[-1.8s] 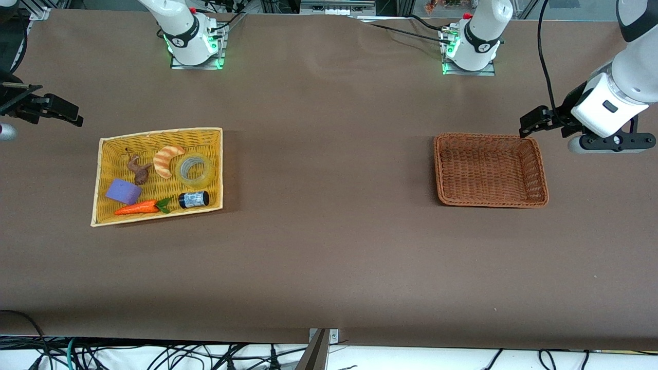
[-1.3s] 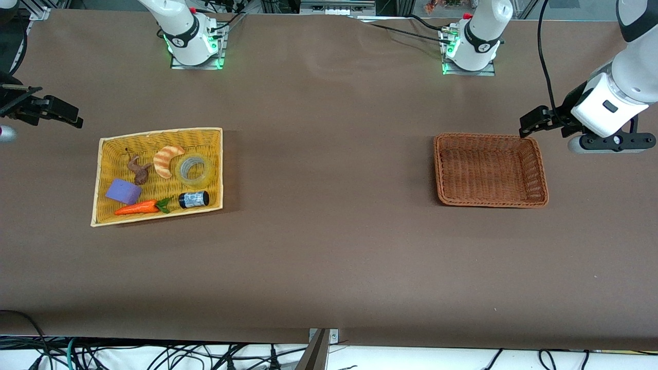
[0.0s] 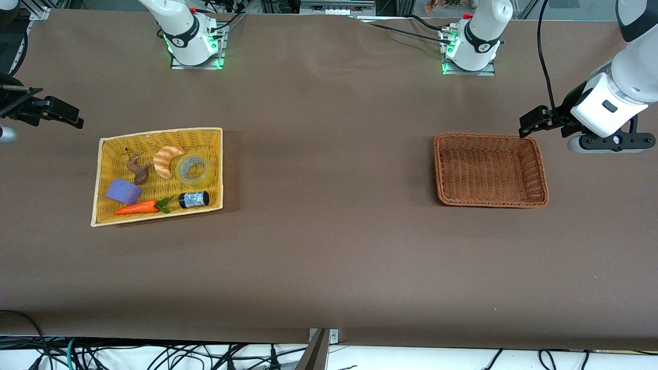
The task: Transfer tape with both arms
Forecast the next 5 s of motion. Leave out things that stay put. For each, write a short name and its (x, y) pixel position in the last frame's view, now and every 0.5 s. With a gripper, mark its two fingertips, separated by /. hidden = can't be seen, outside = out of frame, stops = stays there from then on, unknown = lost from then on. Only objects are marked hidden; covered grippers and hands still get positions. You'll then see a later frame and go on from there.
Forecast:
yellow tape roll: (194, 170) (194, 170) (194, 170) (194, 170) (194, 170) (198, 170) (199, 166) (247, 159) (315, 162) (341, 171) (343, 172)
robot's right gripper: (40, 122)/(80, 125) (62, 138)/(98, 140) (136, 177)/(166, 176) (160, 175)/(187, 174) (170, 176)/(195, 174) (183, 177)/(192, 176) (174, 171)/(181, 171) (221, 162)/(228, 161) (294, 162)/(301, 162) (325, 170)/(331, 171) (324, 174)/(330, 174)

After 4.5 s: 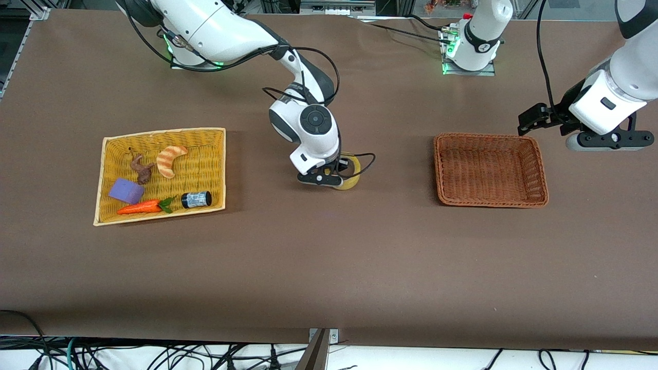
yellow tape roll: (343, 172) (343, 172) (342, 173) (342, 173) (342, 173) (342, 173) (342, 173) (353, 173) (369, 174) (384, 175) (460, 159)
robot's left gripper: (521, 131)/(559, 131) (512, 137)/(550, 137) (505, 141)/(541, 141) (487, 139)/(521, 140) (427, 148)/(460, 148) (370, 172)/(398, 169) (346, 175)/(371, 170) (343, 177)/(363, 173) (351, 175)/(357, 174) (391, 173)/(397, 173) (476, 160)/(482, 162)
robot's right gripper: (325, 171)/(331, 172) (324, 174)/(330, 175) (323, 175)/(333, 176) (307, 171)/(337, 173) (193, 171)/(230, 169) (96, 155)/(135, 157) (55, 147)/(96, 153) (31, 112)/(73, 119) (41, 116)/(81, 118) (37, 123)/(76, 125) (35, 129)/(73, 132)

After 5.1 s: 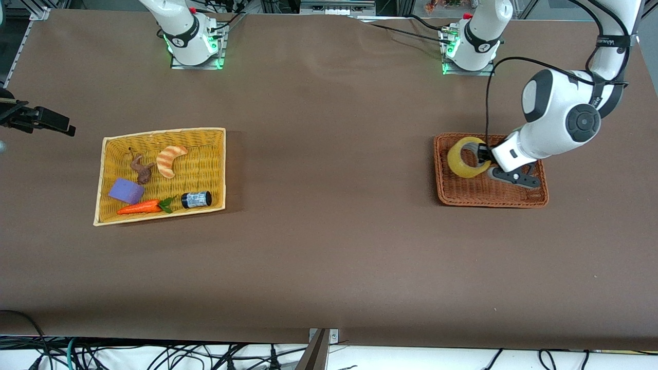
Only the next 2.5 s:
yellow tape roll: (469, 157) (478, 167) (481, 172) stops
robot's left gripper: (482, 160)/(488, 162) (491, 173)/(497, 176) (496, 171)/(515, 178) (526, 140)/(562, 152) (549, 118)/(591, 133) (534, 141)/(575, 149)

